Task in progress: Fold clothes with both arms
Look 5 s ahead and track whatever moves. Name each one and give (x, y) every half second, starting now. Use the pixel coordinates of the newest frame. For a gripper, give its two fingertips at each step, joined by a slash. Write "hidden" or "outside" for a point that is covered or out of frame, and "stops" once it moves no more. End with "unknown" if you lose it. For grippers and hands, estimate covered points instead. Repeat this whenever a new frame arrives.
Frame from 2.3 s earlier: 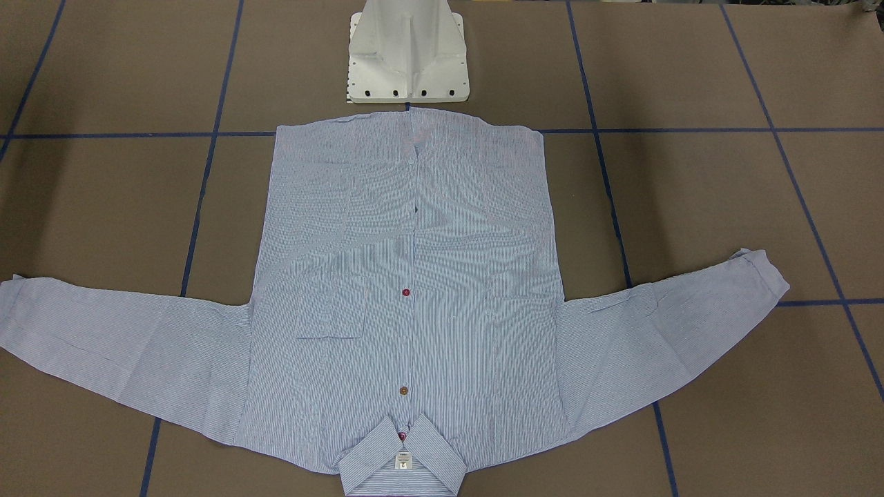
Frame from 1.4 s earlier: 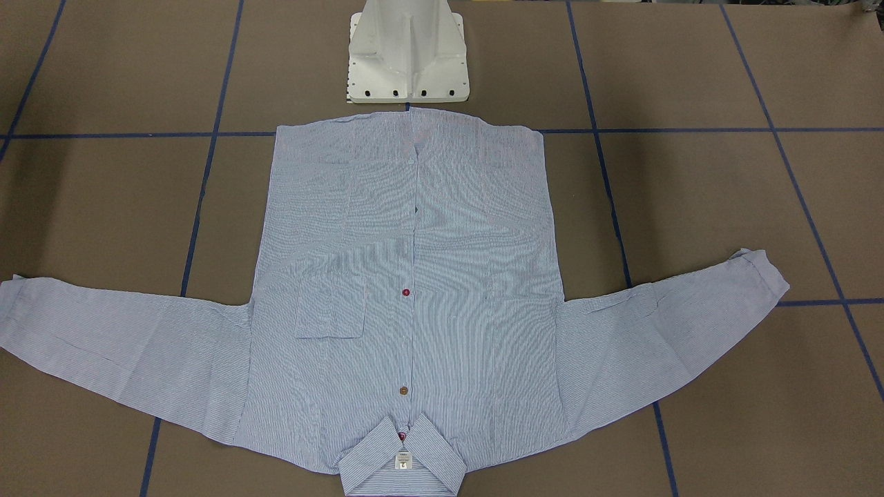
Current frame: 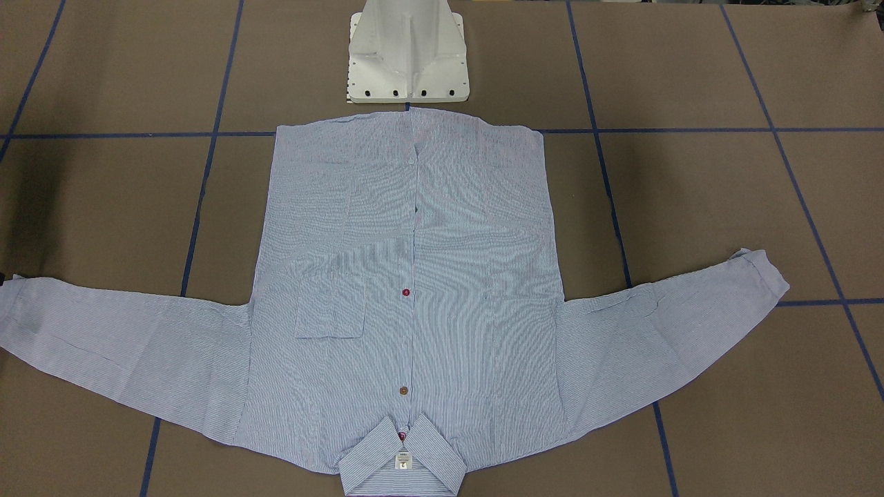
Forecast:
robot's right gripper: outside (26, 290)/outside (39, 287)/outside (38, 289)/outside (38, 289)/outside (38, 290)/outside (40, 291)/(5, 296) (38, 294)/(19, 297) (27, 293)/(20, 294) (22, 286)/(18, 287) (60, 280)/(56, 282)

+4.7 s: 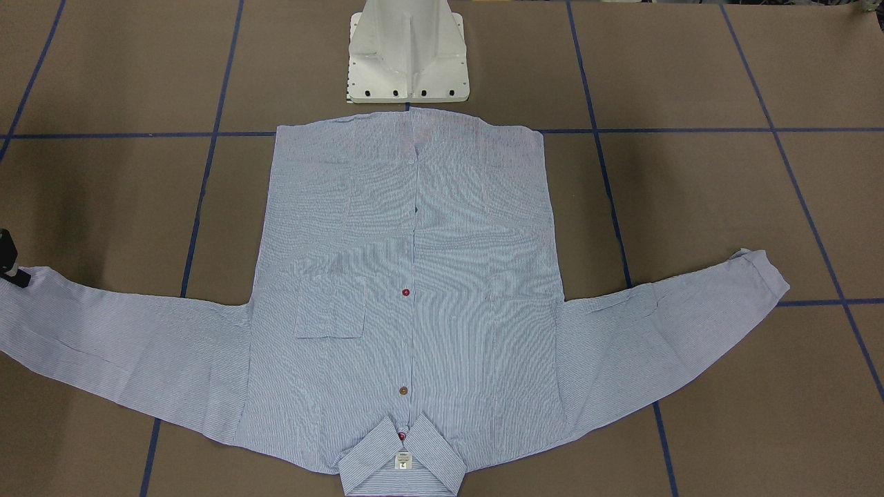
light blue striped shirt: (398, 309) (409, 308) (420, 306) (429, 305) (438, 306) (445, 306) stops
robot's right gripper: (28, 283)/(24, 285) (79, 283)/(75, 286) (141, 276)/(136, 280) (242, 247)/(237, 251) (352, 269)/(347, 273) (415, 291)/(410, 295) (448, 301)/(444, 303) (470, 308)/(466, 310) (487, 301)/(483, 303) (511, 283)/(486, 297) (523, 273)/(478, 297)

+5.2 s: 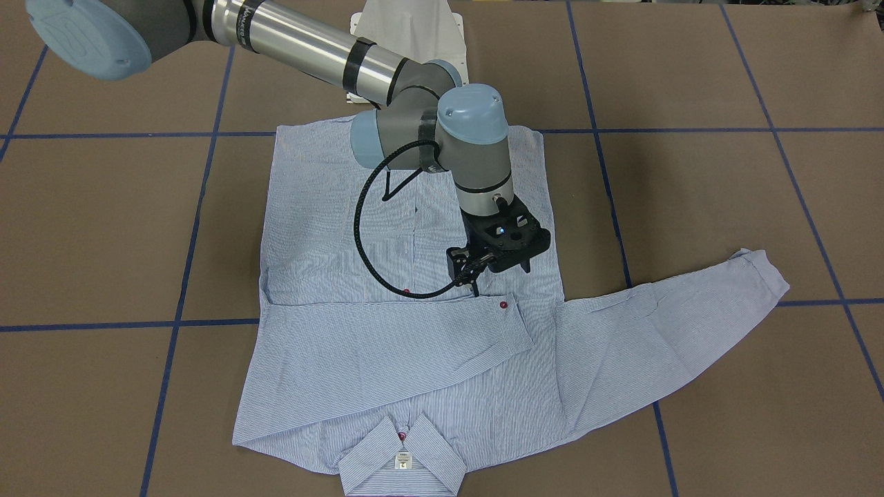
robot's left gripper: outside outside/(879, 229) (838, 242)/(797, 250) (791, 245)/(756, 259) (787, 250)/(753, 265) (775, 257)/(742, 271) (763, 264)/(740, 273) (747, 267)/(744, 268) (724, 249)/(722, 250) (700, 240)/(698, 241) (652, 242)/(650, 242)
robot's right gripper: (523, 271)/(477, 293) (486, 268)/(434, 286) (410, 268)/(352, 281) (335, 259)/(270, 272) (302, 247)/(235, 261) (298, 247)/(231, 261) (296, 244)/(228, 259) (289, 243)/(221, 257) (268, 245)/(201, 257) (215, 242)/(148, 254) (157, 225)/(90, 235)

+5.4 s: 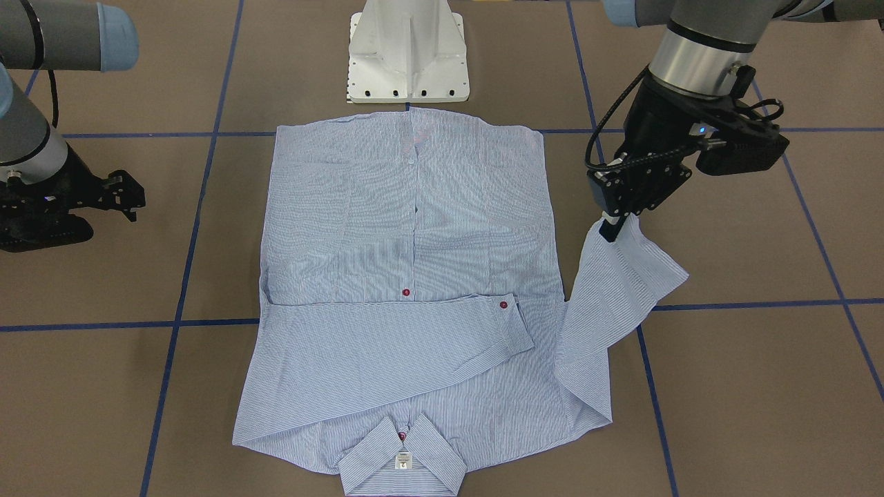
light blue striped shirt: (425, 300) (419, 299) (413, 298) (410, 298) stops
robot's left gripper: (615, 237)/(612, 238) (531, 276)/(529, 277) (488, 296)/(486, 297) (434, 261)/(432, 262) (417, 253)/(415, 254) (394, 257)/(392, 258) (370, 247)/(368, 247) (348, 224)/(345, 224) (352, 234)/(350, 234) (346, 230)/(338, 229) (357, 221)/(314, 206)
robot's right gripper: (134, 217)/(66, 227) (109, 211)/(40, 222) (107, 211)/(38, 221) (107, 212)/(39, 222) (106, 212)/(38, 222) (109, 213)/(40, 224) (110, 214)/(42, 225) (111, 217)/(43, 228) (114, 220)/(46, 232) (119, 224)/(54, 237) (122, 225)/(57, 239)

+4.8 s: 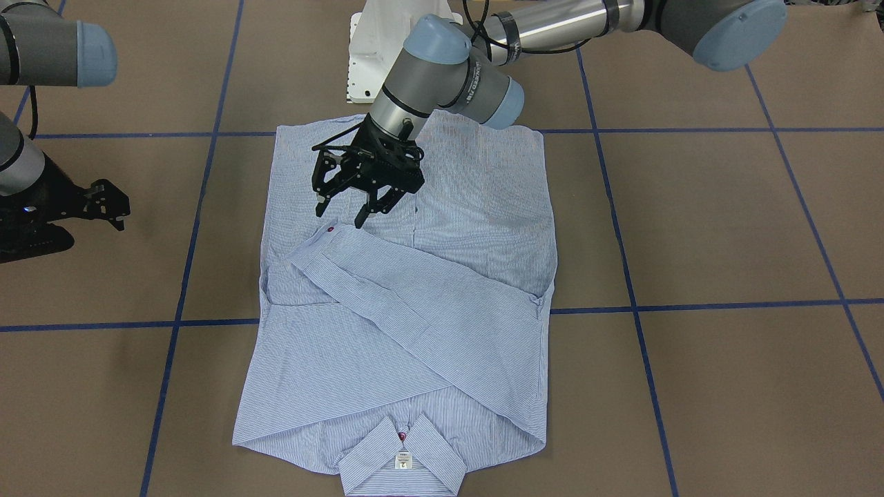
robot's left gripper: (351, 226)/(321, 217) (374, 216)/(325, 197) (428, 195)/(379, 180) (488, 162)/(439, 150) (525, 152)/(476, 142) (528, 150)/(479, 140) stops
robot's right gripper: (120, 225)/(55, 238) (131, 224)/(68, 239) (154, 225)/(94, 238) (210, 205)/(156, 215) (276, 162)/(230, 169) (305, 139)/(263, 143) (296, 141)/(258, 144) (296, 136)/(261, 138) (299, 131)/(267, 133) stops

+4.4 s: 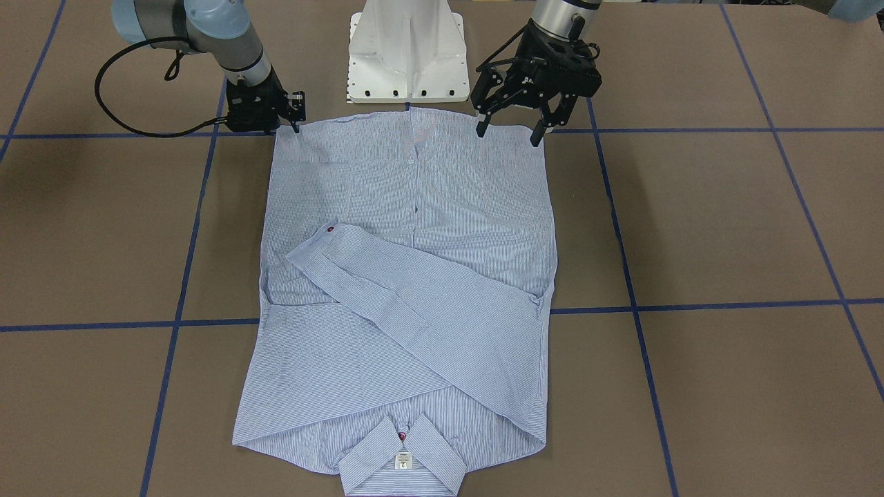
robot's left gripper: (531, 146)/(481, 137) (531, 146)/(481, 137) (532, 145)/(482, 135) (532, 144)/(482, 134) (537, 145)/(487, 137) (553, 141)/(508, 143) (552, 121)/(511, 126) (549, 127)/(512, 132) (549, 134)/(519, 139) (550, 138)/(524, 143) (547, 140)/(527, 143)
robot's right gripper: (298, 130)/(269, 132) (293, 130)/(271, 132) (292, 129)/(272, 130) (282, 128)/(282, 128) (286, 120)/(285, 120) stops

